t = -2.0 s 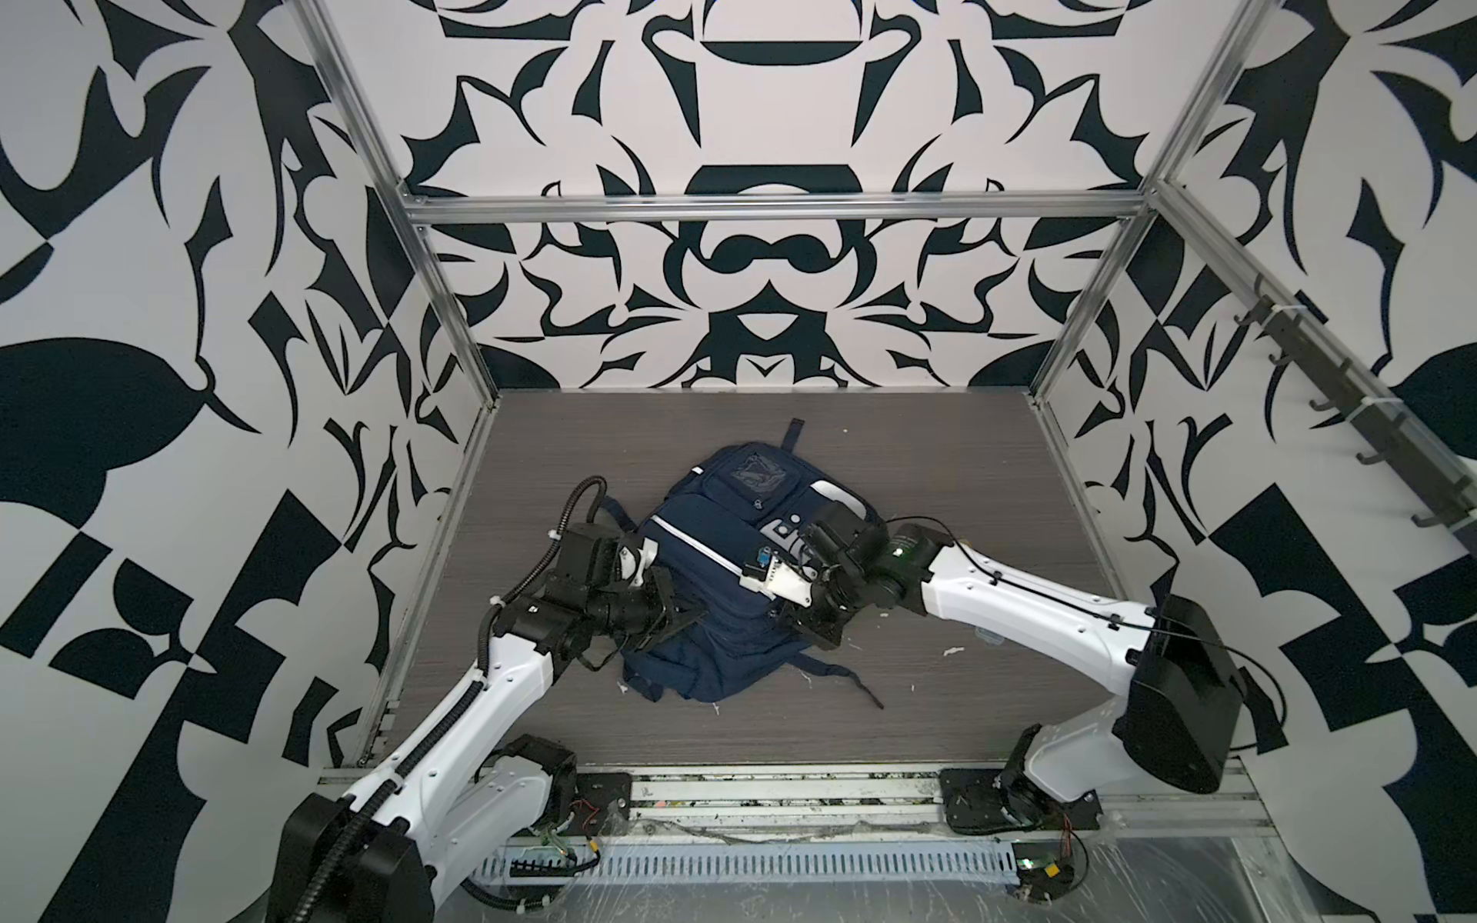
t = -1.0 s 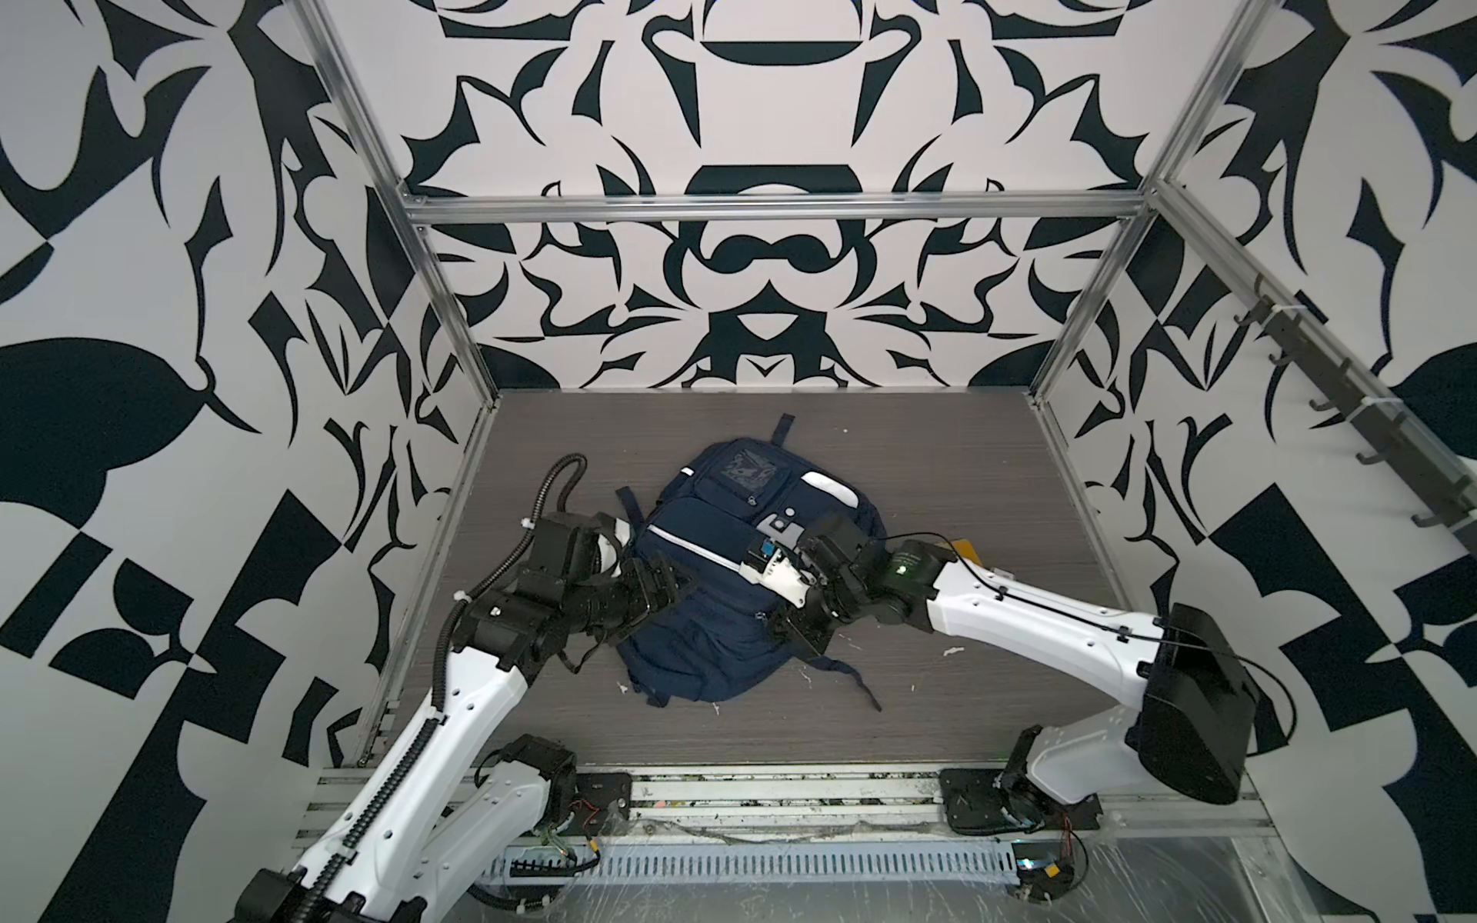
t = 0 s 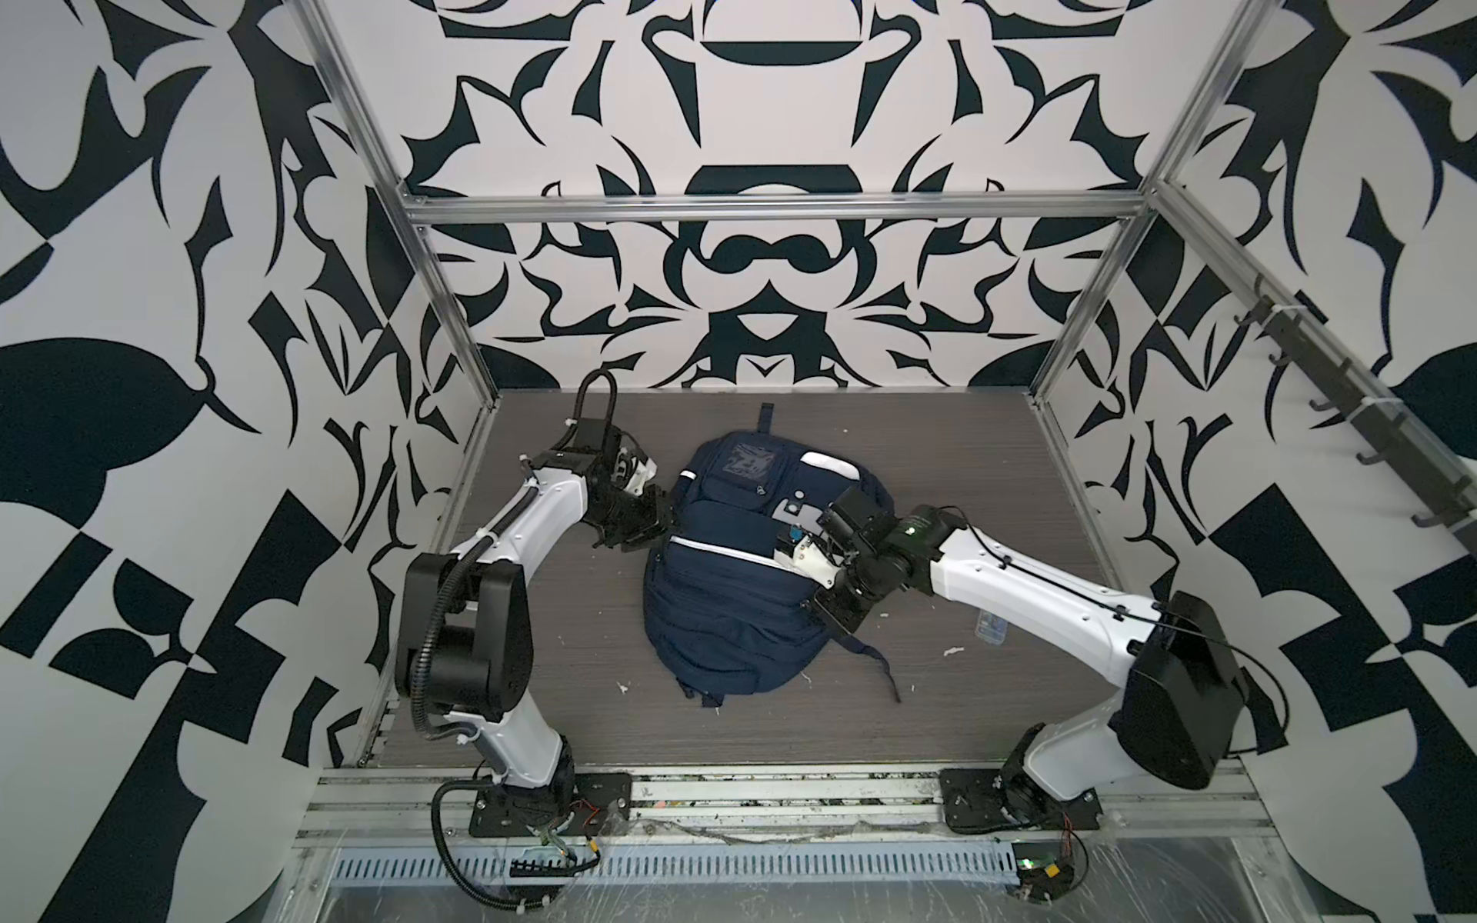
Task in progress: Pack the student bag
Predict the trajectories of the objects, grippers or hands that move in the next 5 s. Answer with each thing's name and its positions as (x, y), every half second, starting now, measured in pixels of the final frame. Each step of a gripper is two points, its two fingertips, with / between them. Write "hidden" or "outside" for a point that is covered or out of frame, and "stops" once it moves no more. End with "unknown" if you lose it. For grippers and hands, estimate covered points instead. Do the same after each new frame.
left gripper: (669, 533)/(669, 521) (669, 559)/(669, 550) (668, 577)/(668, 567) (666, 588)/(666, 576) (665, 600)/(665, 586) (646, 609)/(665, 558) (658, 614)/(665, 588) (668, 610)/(668, 599) stops
right gripper: (812, 605)/(819, 614) (822, 605)/(829, 614) (819, 601)/(826, 611) (806, 596)/(813, 605) (794, 591)/(801, 600) (798, 591)/(805, 600) (803, 588)/(810, 598) (775, 619)/(782, 629) (745, 626)/(752, 635) (705, 639)/(712, 646) (710, 627)/(718, 635)

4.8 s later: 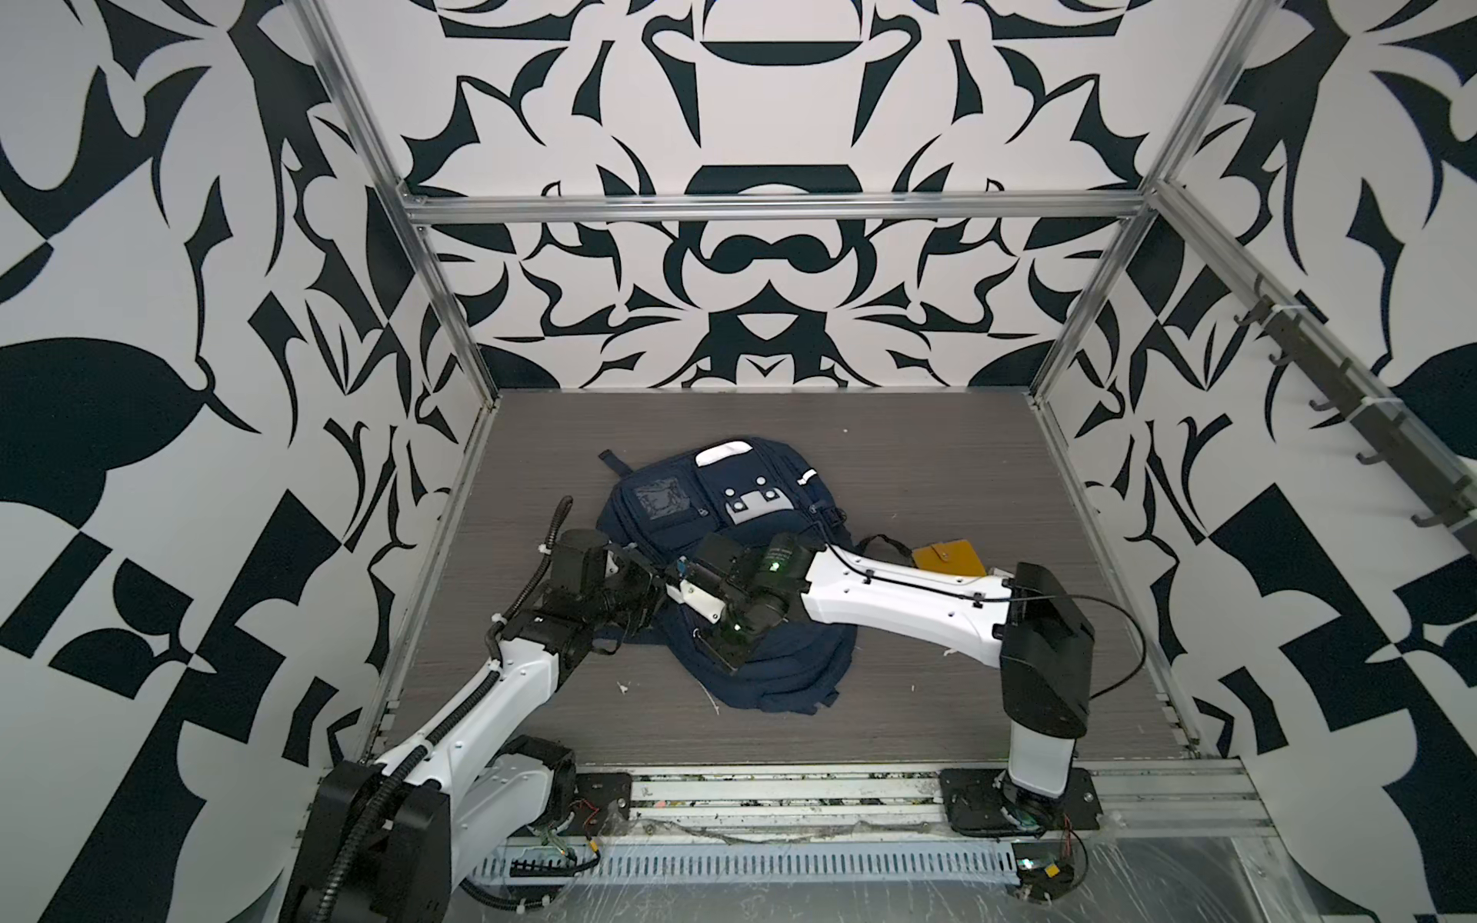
left gripper: (665, 602)/(665, 593) (672, 598)/(672, 588) (672, 598)/(672, 588) (673, 619)/(675, 605) (682, 604)/(685, 582) (695, 565)/(699, 533) (763, 572)/(780, 552) (807, 584)/(831, 573) (804, 586)/(821, 575) (785, 564)/(795, 559) (770, 550)/(778, 543)
right gripper: (702, 639)/(709, 646) (722, 609)/(732, 618) (709, 602)/(720, 614) (755, 591)/(765, 615) (827, 567)/(840, 594) (916, 535)/(937, 558) (937, 538)/(961, 561) (951, 540)/(979, 563) (950, 545)/(979, 568) (946, 553)/(980, 578) (953, 561)/(989, 587)

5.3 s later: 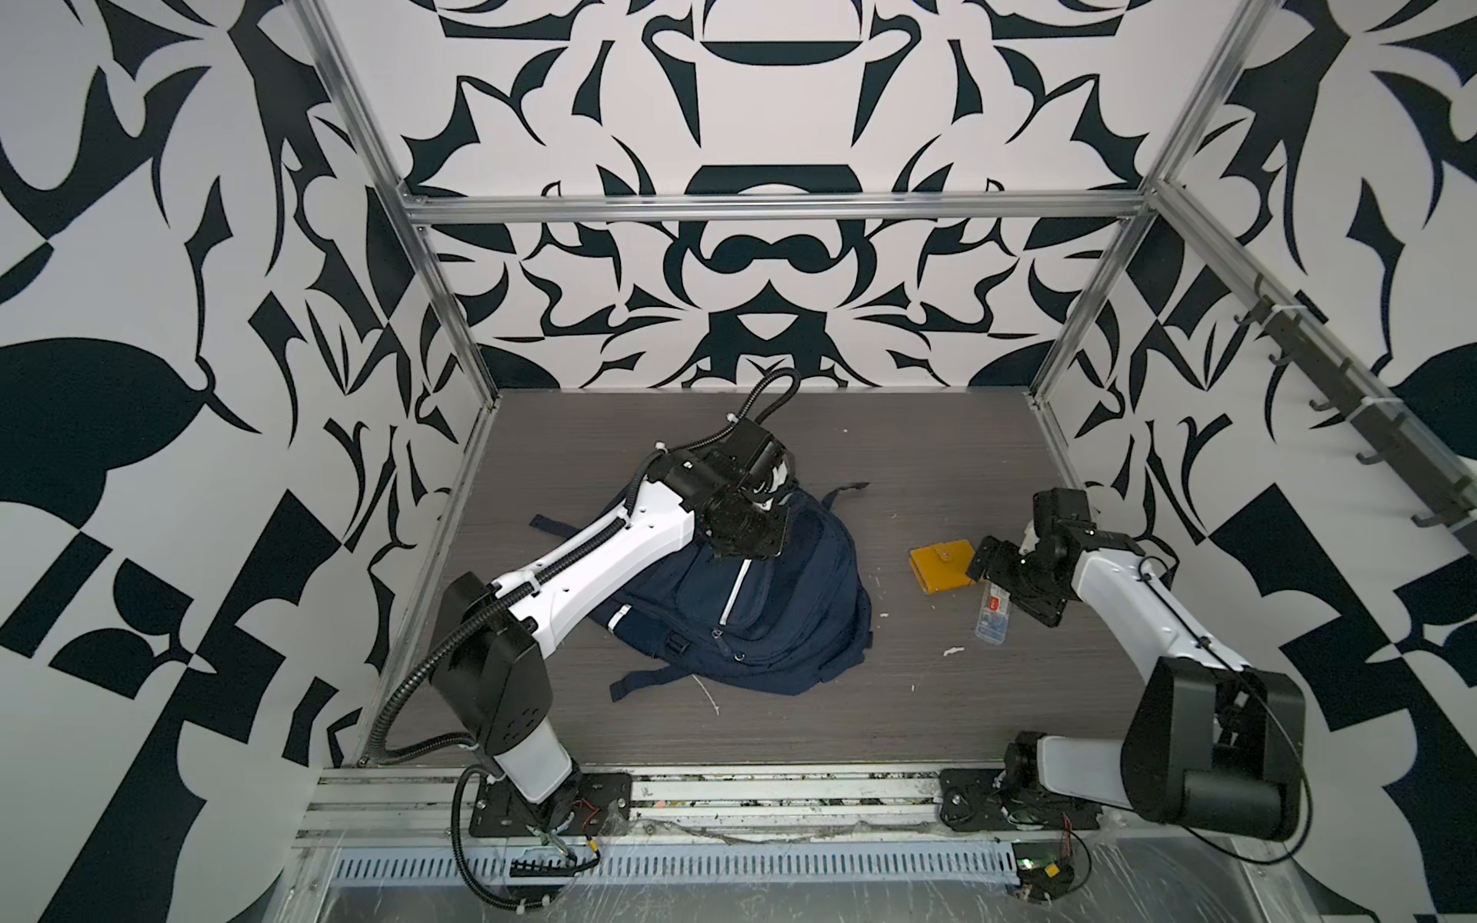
small clear plastic case: (992, 614) (992, 614) (992, 614) (994, 612) (996, 604) (960, 590) (910, 573) (863, 562) (820, 552) (787, 544) (776, 546)
left gripper: (768, 551)/(775, 545) (764, 547)/(771, 540) (766, 545)/(773, 538) (764, 541)/(771, 534) (760, 536)/(767, 529) (758, 531)/(764, 523) (755, 525)/(760, 516) (755, 524)/(759, 515) stops
right gripper: (969, 568)/(1004, 591) (974, 572)/(1006, 593) (978, 580)/(1006, 597) (985, 583)/(1003, 596) (991, 578)/(1005, 590) (955, 565)/(967, 577) (903, 550)/(913, 562) (857, 539)/(867, 550) (815, 529)/(824, 541) (780, 521)/(787, 532) (769, 521)/(776, 533)

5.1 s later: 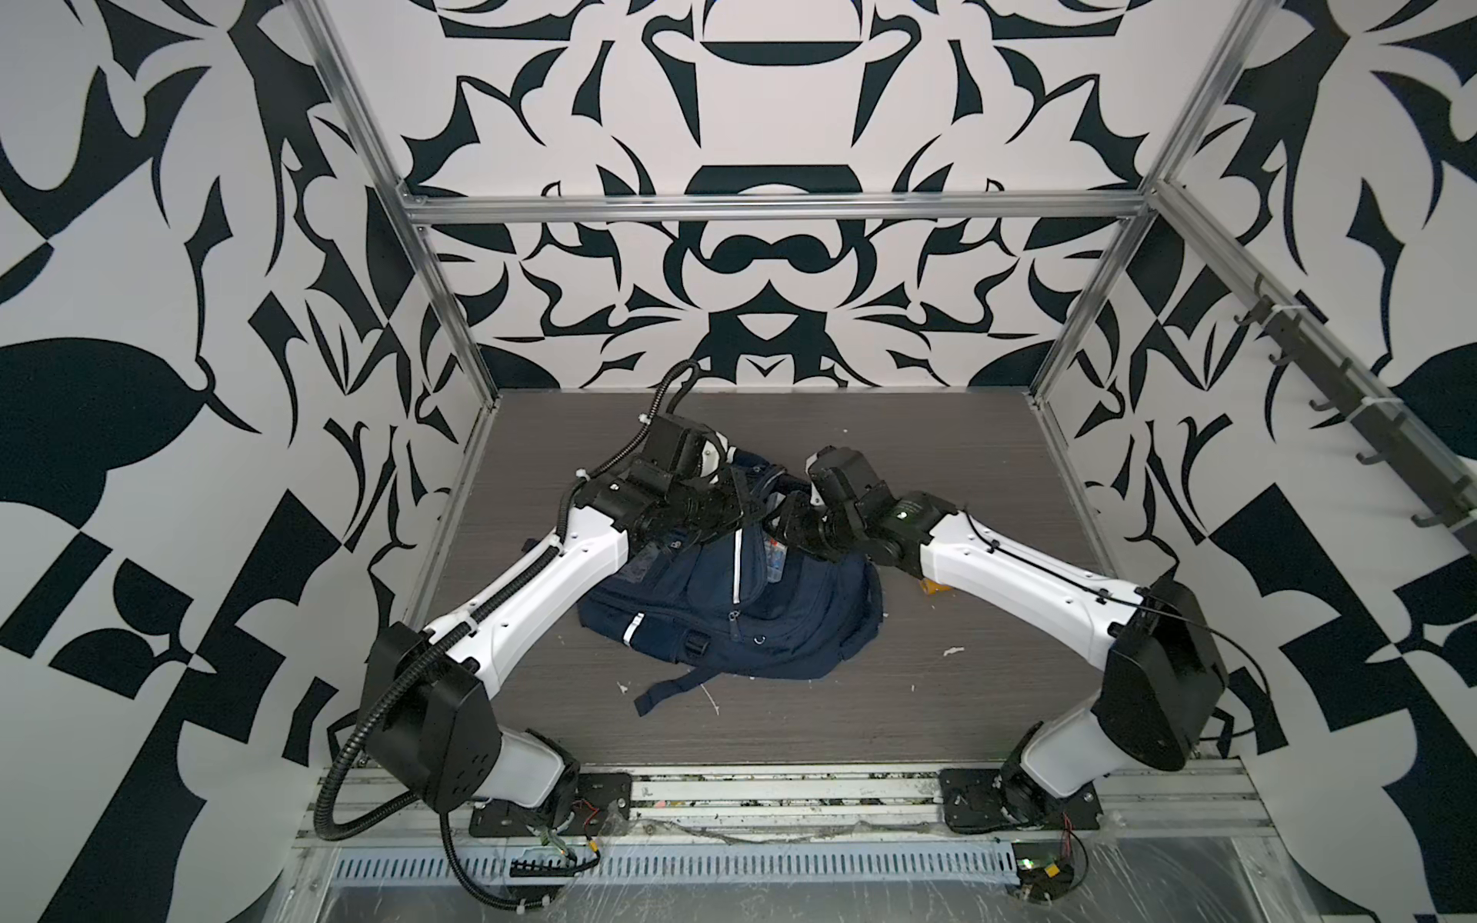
right gripper: (768, 521)/(775, 533) (768, 526)/(775, 538) (764, 528)/(771, 540) (764, 512)/(771, 535) (823, 483)/(838, 510) (944, 490)/(967, 521) (963, 528)/(989, 564) (959, 563)/(982, 598) (964, 560)/(975, 577) stops

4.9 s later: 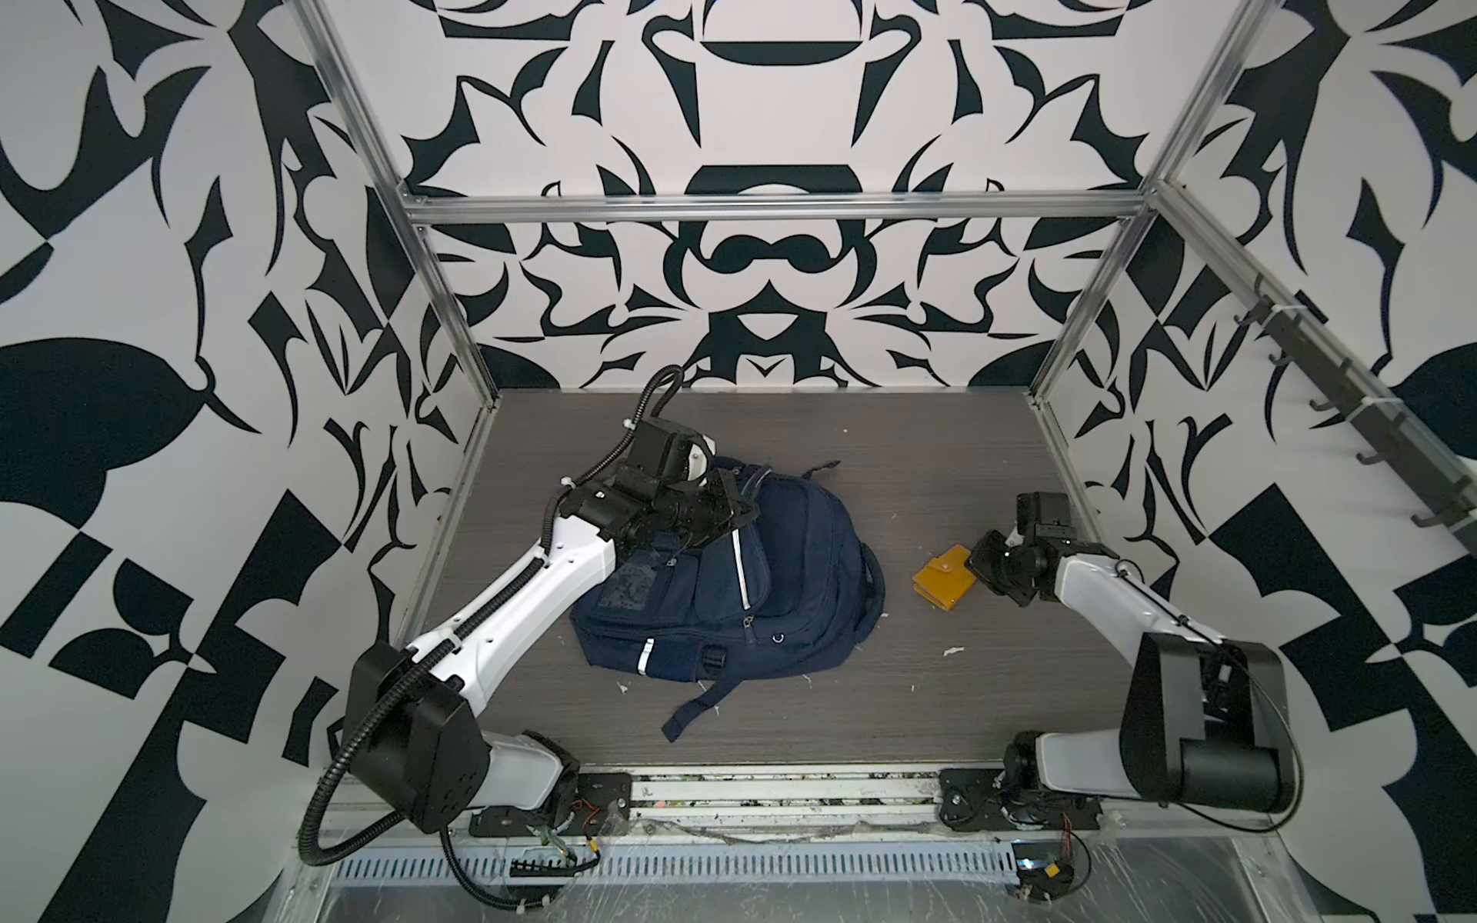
yellow wallet: (946, 577) (949, 584) (930, 559) (887, 521) (817, 530) (778, 527) (769, 529) stops
left gripper: (743, 515)/(748, 505) (743, 515)/(748, 505) (743, 515)/(748, 505) (743, 515)/(748, 505) (743, 515)/(748, 505) (743, 515)/(748, 505) (743, 515)/(748, 505) (744, 515)/(748, 505) (746, 516)/(750, 506) (747, 521)/(752, 511) (762, 540)/(766, 531)
right gripper: (967, 558)/(974, 570) (972, 565)/(976, 577) (952, 538)/(956, 550) (909, 498)/(914, 509) (835, 504)/(840, 516) (794, 502)/(798, 514) (781, 510)/(785, 521) (772, 511)/(778, 528) (772, 503)/(780, 531) (788, 490)/(794, 521) (826, 505)/(831, 538)

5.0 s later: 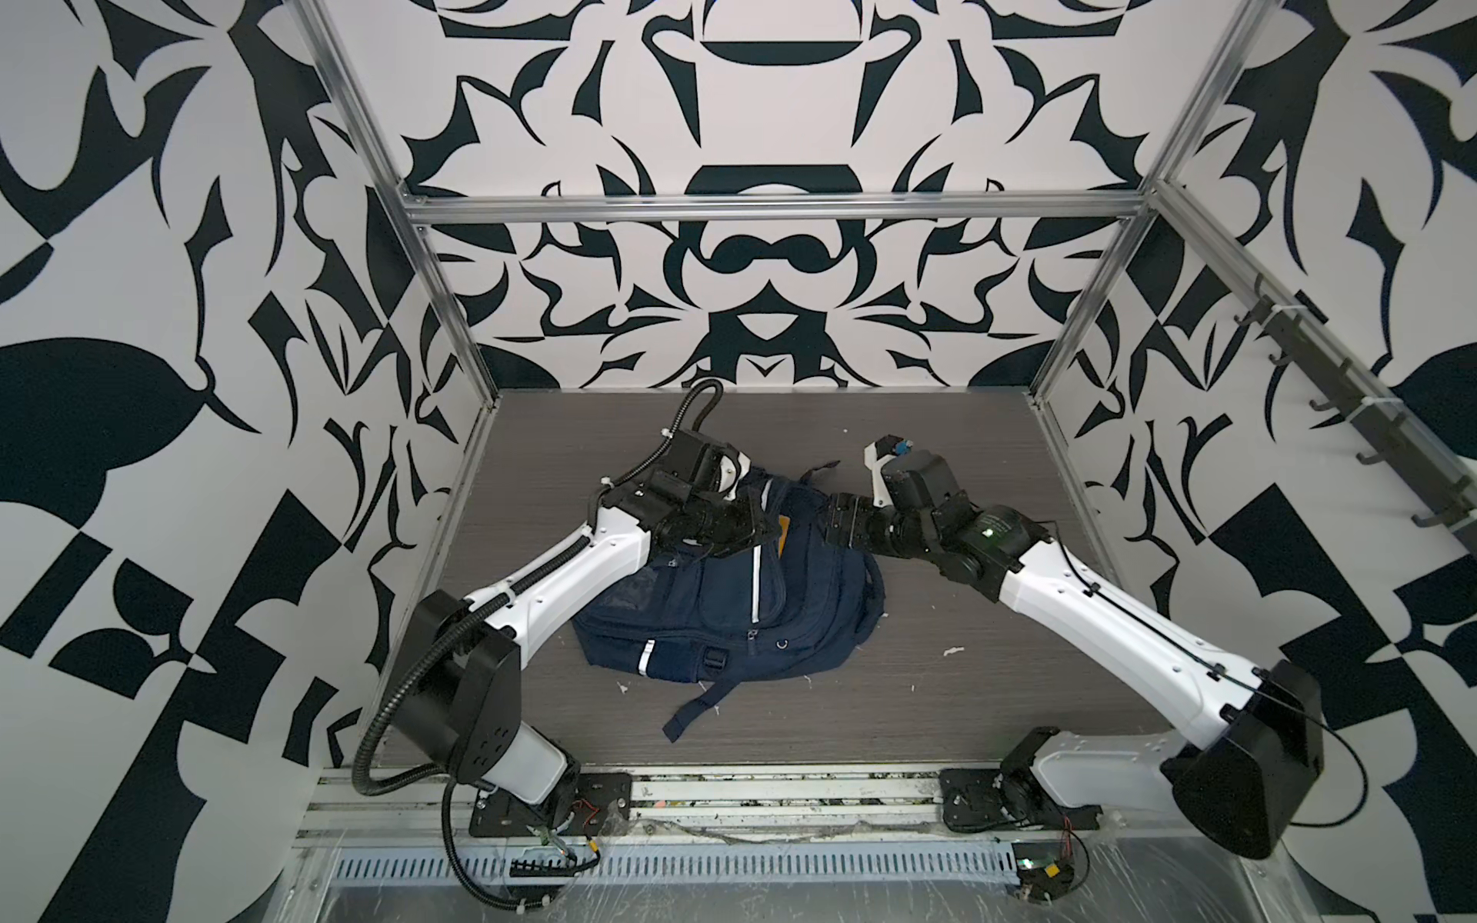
navy blue backpack: (729, 575) (729, 572) (729, 572) (729, 572) (729, 572) (729, 572) (729, 572) (729, 572) (730, 569) (736, 554) (745, 547)
left gripper: (762, 540)/(766, 531) (780, 558)/(785, 549) (785, 565)/(789, 547) (754, 588)/(759, 552) (703, 629)/(713, 596) (698, 637)/(713, 603) (686, 641)/(708, 601) (669, 661)/(695, 606) (670, 659)/(695, 610) (685, 630)/(699, 605) (695, 602)/(709, 581)
right gripper: (826, 505)/(831, 538) (838, 515)/(840, 547) (838, 512)/(840, 545) (838, 514)/(840, 546) (844, 516)/(844, 549) (845, 521)/(845, 553) (849, 538)/(850, 570) (805, 577)/(809, 608) (778, 593)/(788, 617) (780, 614)/(792, 632) (792, 623)/(801, 637)

